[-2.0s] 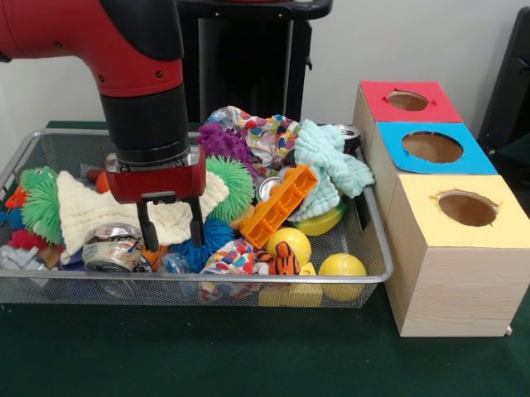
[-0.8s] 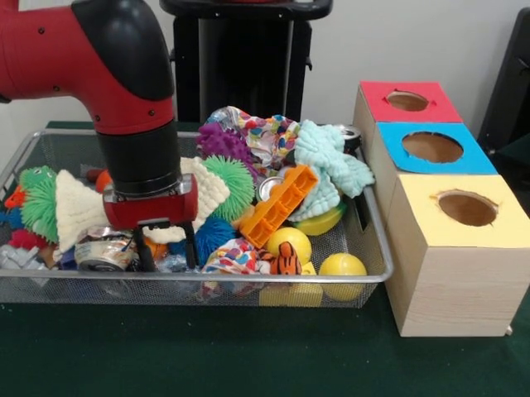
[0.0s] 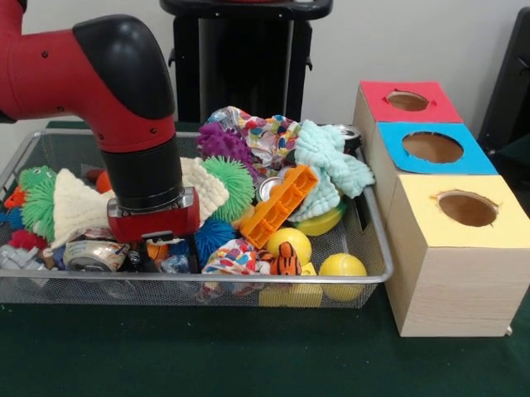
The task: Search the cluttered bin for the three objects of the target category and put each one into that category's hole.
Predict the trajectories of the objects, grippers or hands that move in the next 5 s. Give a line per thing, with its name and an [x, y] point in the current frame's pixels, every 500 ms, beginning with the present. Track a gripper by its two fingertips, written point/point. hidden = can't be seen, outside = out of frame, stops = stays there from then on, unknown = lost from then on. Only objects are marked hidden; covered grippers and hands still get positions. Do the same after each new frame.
crumpled clear plastic bottle: [179, 275] [181, 274] [181, 267] [186, 235] [197, 190] [227, 156] [253, 138] [279, 125] [311, 115] [341, 106] [374, 99]
gripper: [186, 280]/[154, 285] [178, 279]/[160, 282] [176, 274]/[161, 277] [177, 238]/[162, 241] [185, 193]/[169, 195] [222, 152]/[206, 154] [252, 133]/[238, 135] [282, 119]/[269, 120] [316, 110]/[304, 112] [348, 99]/[336, 100] [383, 95]/[373, 95]

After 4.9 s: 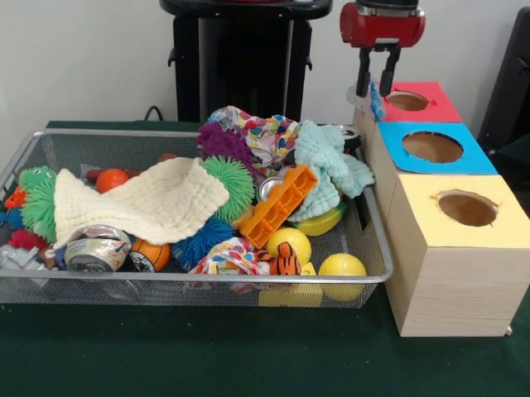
crumpled clear plastic bottle: [367, 100] [391, 98] [391, 97] [400, 98] [422, 100] [441, 106] [437, 110] [429, 112] [431, 121] [444, 134] [448, 136]
gripper: [376, 96]/[366, 96] [400, 94]/[389, 94] [399, 95]/[388, 94] [409, 97]/[397, 96] [440, 98]/[429, 97] [454, 108]/[442, 107] [449, 124]/[438, 123] [437, 130]/[426, 129] [439, 138]/[428, 137] [454, 150]/[443, 149] [461, 150]/[453, 150]

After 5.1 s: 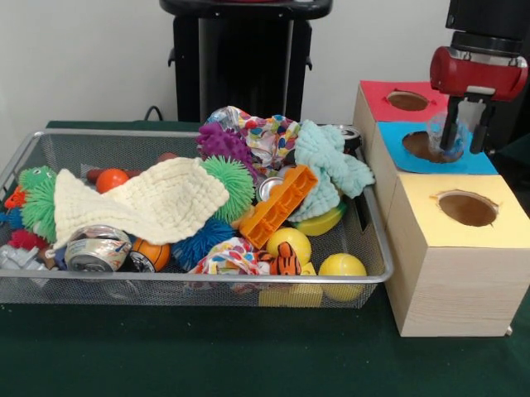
gripper: [467, 151]/[447, 149] [473, 151]/[443, 148] [460, 116]/[426, 112] [371, 66]/[331, 60] [256, 77]/[218, 69] [219, 106]/[184, 100] [207, 136]/[172, 132] [208, 159]/[174, 158] [174, 157]/[139, 158] [171, 170]/[133, 172] [180, 181]/[144, 183]

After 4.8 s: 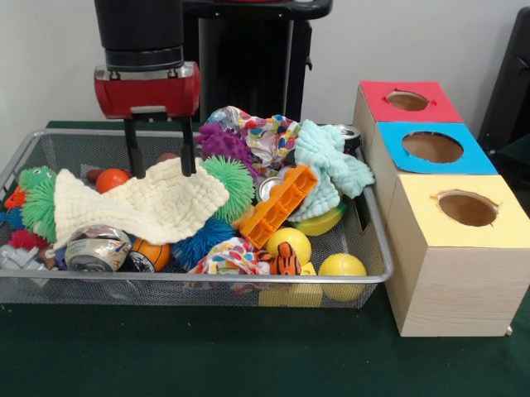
cream cloth: [141, 204] [141, 204] [141, 204] [141, 204] [139, 203] [133, 204] [124, 205] [119, 199] [114, 170] [107, 118] [104, 76]
green and blue spiky toy: [214, 213] [214, 213] [214, 213] [214, 213] [213, 218] [209, 218] [202, 212] [196, 203] [177, 155] [145, 77] [134, 39]
gripper: [177, 176]/[140, 178] [185, 187]/[150, 190] [204, 201]/[171, 206] [227, 214]/[197, 219] [236, 220]/[208, 225] [225, 221]/[196, 225] [195, 216]/[180, 218] [182, 197]/[182, 197] [159, 127]/[159, 127] [109, 23]/[109, 23] outside

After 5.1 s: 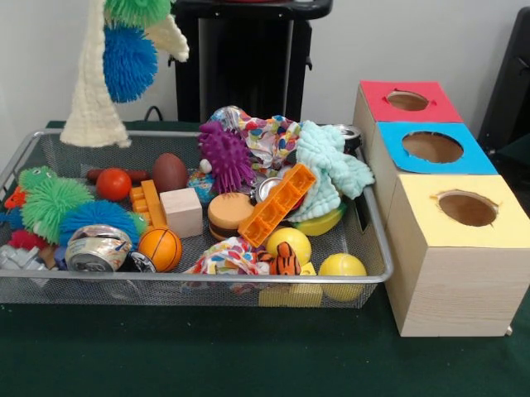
cream cloth: [104, 69] [107, 49] [101, 43] [99, 47] [105, 62] [122, 90] [149, 121] [151, 137] [140, 147] [113, 150] [98, 156]
green and blue spiky toy: [133, 33] [134, 14] [132, 10] [133, 12] [138, 21] [153, 44] [174, 80] [175, 97] [163, 111] [143, 121] [126, 133]
gripper: outside outside outside outside outside outside [152, 37]/[152, 37] [154, 64]/[154, 64] [141, 76]/[141, 76] [110, 84]/[110, 84] [91, 92]/[91, 92]

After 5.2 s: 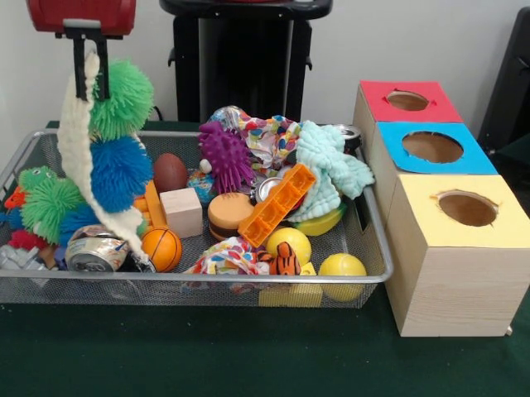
cream cloth: [94, 160] [89, 172] [90, 178] [94, 185] [100, 188] [104, 191] stops
green and blue spiky toy: [120, 137] [119, 151] [126, 168] [138, 180] [146, 187] [153, 191] [159, 187] stops
gripper: [86, 99]/[86, 99] [90, 117]/[90, 117] [104, 145]/[104, 145] [121, 171]/[121, 171] [138, 183]/[138, 183] [151, 184]/[125, 189] [143, 180]/[111, 184] [117, 129]/[81, 130] [126, 72]/[90, 71] [177, 70]/[144, 70] [201, 77]/[171, 78]

